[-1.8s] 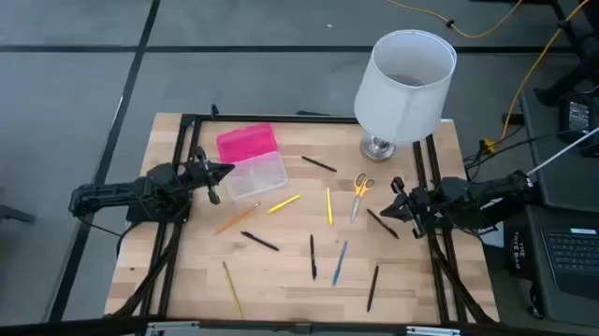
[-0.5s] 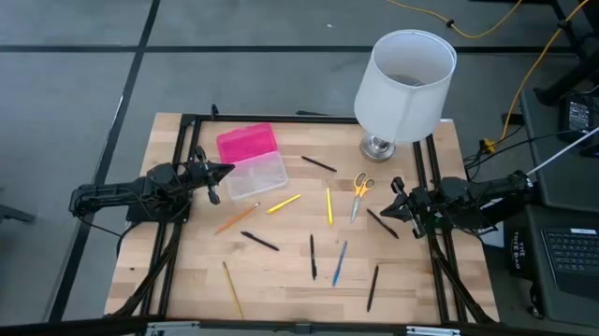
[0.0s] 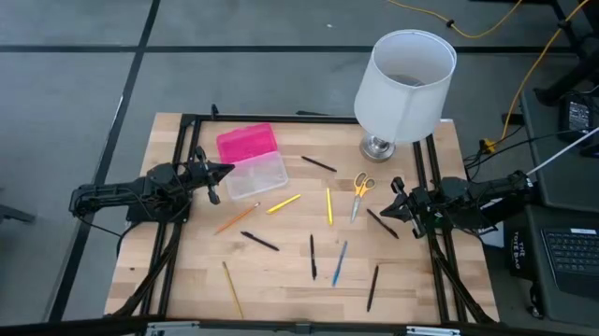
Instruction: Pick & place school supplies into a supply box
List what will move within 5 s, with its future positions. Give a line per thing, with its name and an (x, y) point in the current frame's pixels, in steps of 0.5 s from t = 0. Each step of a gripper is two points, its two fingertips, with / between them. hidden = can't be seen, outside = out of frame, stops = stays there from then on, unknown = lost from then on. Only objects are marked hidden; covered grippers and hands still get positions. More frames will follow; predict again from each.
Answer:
robot's left gripper: (235, 166)/(235, 166) (235, 166)/(235, 166) (235, 166)/(235, 166) (235, 166)/(235, 166) (235, 166)/(235, 166) (235, 166)/(235, 166) (235, 167)/(235, 167) (237, 185)/(237, 185) (238, 186)/(238, 186) (241, 189)/(241, 190) (243, 185)/(243, 185)
robot's right gripper: (381, 215)/(381, 214) (381, 215)/(381, 214) (381, 215)/(381, 214) (381, 215)/(381, 214) (381, 215)/(381, 214) (381, 214)/(381, 213) (379, 209)/(379, 208) (377, 194)/(377, 193) (377, 196)/(376, 196) (375, 192)/(375, 192) (376, 186)/(376, 186)

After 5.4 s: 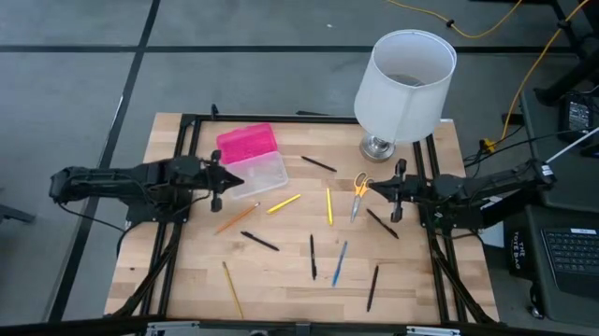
robot's left gripper: (244, 182)/(244, 182) (250, 197)/(250, 197) (243, 210)/(243, 210) (240, 214)/(241, 214) (231, 207)/(235, 212) (235, 210)/(240, 216) (232, 216)/(236, 223) (233, 213)/(237, 219) (232, 216)/(236, 223) (236, 219)/(239, 225) (238, 221)/(238, 222)
robot's right gripper: (368, 185)/(368, 185) (359, 195)/(359, 194) (355, 199)/(355, 196) stops

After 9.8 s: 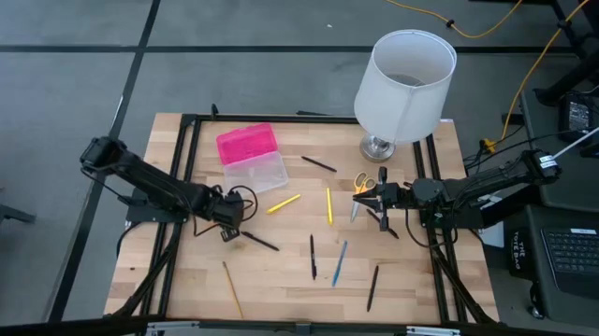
orange pencil: hidden (239, 211) (243, 206) (247, 205) (252, 210) (253, 205) (260, 190) (264, 178) (259, 170) stops
robot's left gripper: (233, 215)/(233, 216) (238, 209)/(238, 210) (244, 205)/(244, 206) (251, 204)/(251, 205) (259, 208)/(259, 209) (261, 203)/(261, 204) (265, 187)/(265, 188) (265, 176)/(265, 177) (259, 167)/(260, 168) (257, 168)/(257, 169) (255, 171)/(256, 172)
robot's right gripper: (353, 199)/(353, 197) (353, 199)/(353, 197) (353, 199)/(353, 197) (353, 199)/(353, 197) (353, 199)/(353, 197) (353, 199)/(353, 196) (353, 191)/(353, 189) (353, 183)/(353, 181) (353, 178)/(353, 176) stops

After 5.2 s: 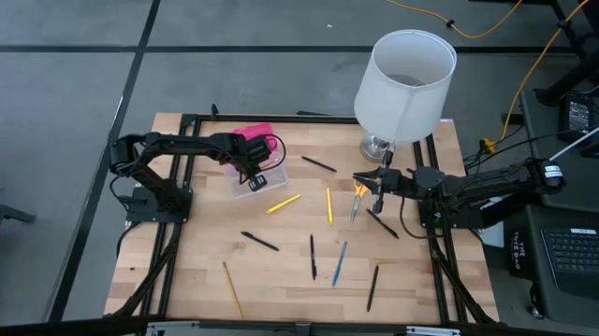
robot's left gripper: (255, 171)/(256, 172) (254, 169)/(256, 171) (255, 170)/(255, 172) (255, 162)/(255, 163) (256, 177)/(256, 177) (253, 190)/(253, 190) stops
robot's right gripper: (353, 176)/(353, 174) (353, 176)/(353, 173) (353, 176)/(353, 173) (352, 178)/(353, 175) (353, 177)/(354, 175) (354, 187)/(354, 187) (364, 201)/(364, 201) (370, 221)/(371, 220) (382, 225)/(386, 219) stops

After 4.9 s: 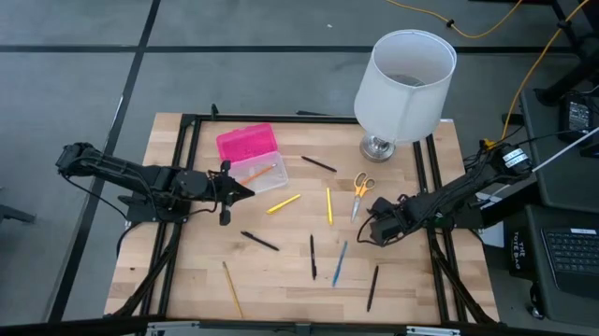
black pen: hidden (383, 224) (383, 224) (382, 224) (368, 220) (349, 207) (330, 192) (324, 184) (316, 182) (307, 186) (305, 189)
robot's left gripper: (254, 193)/(254, 194) (254, 193)/(254, 194) (254, 193)/(254, 194) (254, 193)/(254, 194) (254, 193)/(254, 193) (254, 193)/(254, 193) (254, 193)/(254, 193) (254, 193)/(254, 193) (254, 188)/(254, 191) (254, 187)/(255, 189) (271, 183)/(272, 191)
robot's right gripper: (381, 224)/(385, 218) (378, 224)/(382, 218) (379, 225)/(384, 219) (380, 224)/(381, 223) (369, 222)/(369, 221) (335, 209)/(335, 208) (325, 190)/(325, 189) (322, 184)/(322, 183) (315, 181)/(315, 180) (306, 186)/(305, 185) (304, 190)/(303, 189)

